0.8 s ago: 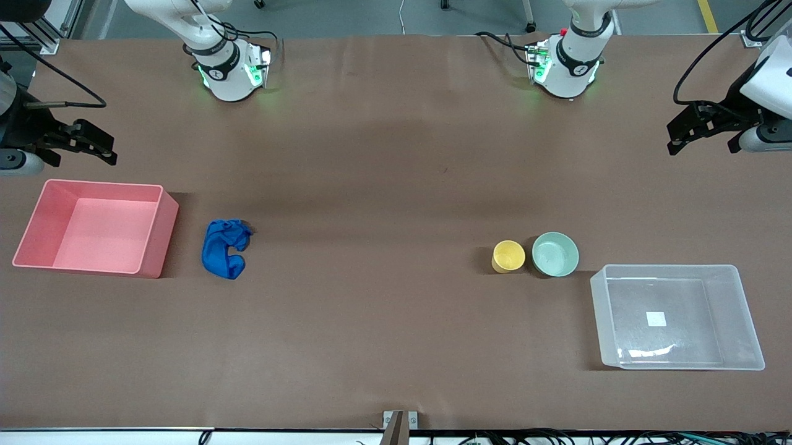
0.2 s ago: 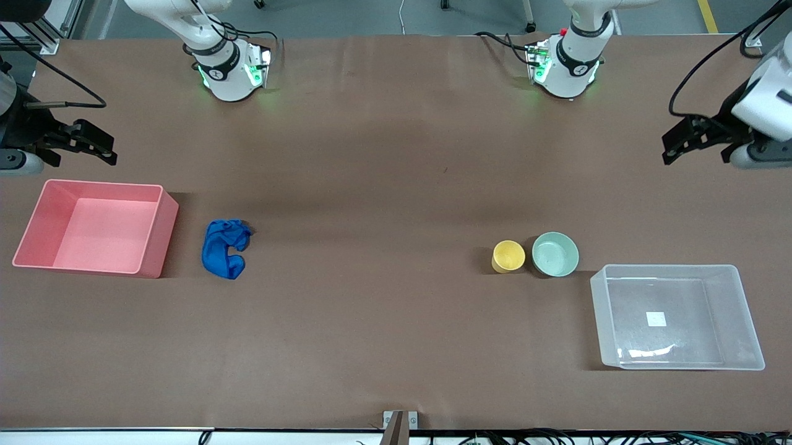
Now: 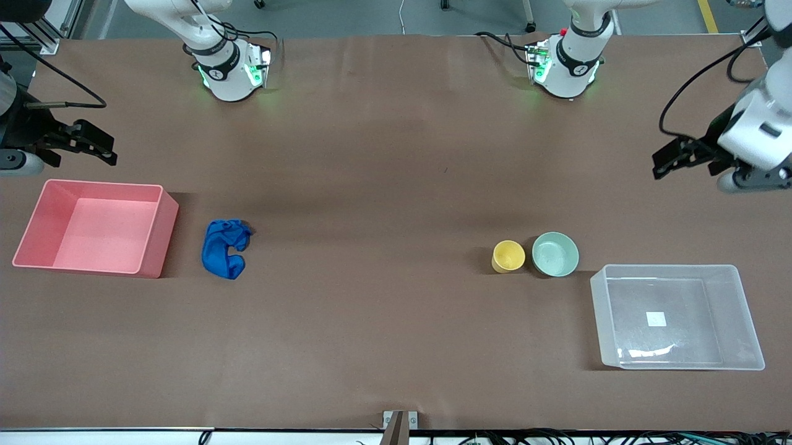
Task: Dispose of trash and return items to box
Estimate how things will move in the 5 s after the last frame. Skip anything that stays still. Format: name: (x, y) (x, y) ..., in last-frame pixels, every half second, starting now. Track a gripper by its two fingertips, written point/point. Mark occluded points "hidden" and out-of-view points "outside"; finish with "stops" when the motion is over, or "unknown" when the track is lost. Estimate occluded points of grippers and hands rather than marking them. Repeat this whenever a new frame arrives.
crumpled blue cloth: (225, 247) (225, 247) (225, 247) (225, 247) (225, 247) (223, 248) (222, 249) (188, 248) (137, 231) (108, 220) (108, 230)
green bowl: (556, 255) (556, 255) (556, 255) (556, 255) (554, 255) (569, 261) (627, 277) (643, 293) (638, 299) stops
robot's left gripper: (656, 176)/(707, 172) (609, 218)/(648, 205) (577, 233)/(608, 219) (563, 249)/(585, 238) (563, 251)/(573, 245) (578, 254)/(578, 253) (649, 266)/(650, 266) (670, 291)/(671, 291) (657, 296)/(657, 296) (651, 293)/(655, 292) (653, 294)/(684, 286)
robot's right gripper: (62, 162)/(113, 160) (96, 199)/(141, 197) (152, 238)/(189, 236) (176, 257)/(209, 255) (186, 256)/(215, 255) (200, 256)/(211, 255) (206, 256)/(207, 256) (182, 254)/(183, 254) (116, 227)/(117, 227) (81, 214)/(83, 214) (90, 227)/(92, 227)

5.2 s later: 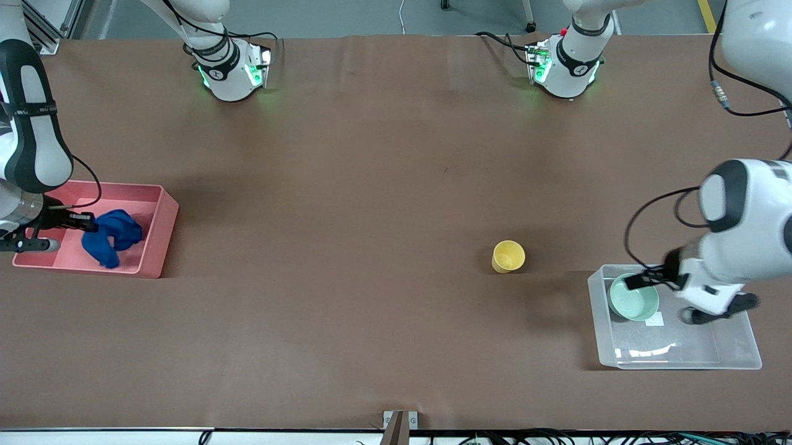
yellow cup: (507, 257) (507, 257) (507, 257) (510, 263) (565, 272) (613, 280) (648, 287) (645, 293) stops
robot's left gripper: (629, 285)/(665, 273) (546, 270)/(572, 257) (514, 260)/(533, 250) (519, 258)/(520, 257) (565, 265)/(566, 265) (680, 277)/(681, 277) (663, 289)/(663, 288) (655, 294)/(661, 294) (678, 296)/(714, 292) (697, 249)/(748, 245) (680, 189)/(735, 186)
robot's right gripper: (92, 229)/(97, 228) (71, 237)/(94, 236) (50, 248)/(81, 244) (38, 217)/(75, 213) (48, 171)/(88, 167) (51, 150)/(94, 147) (35, 144)/(80, 142) (40, 150)/(85, 147) (43, 153)/(88, 150) (39, 154)/(83, 151) (36, 155)/(86, 151)

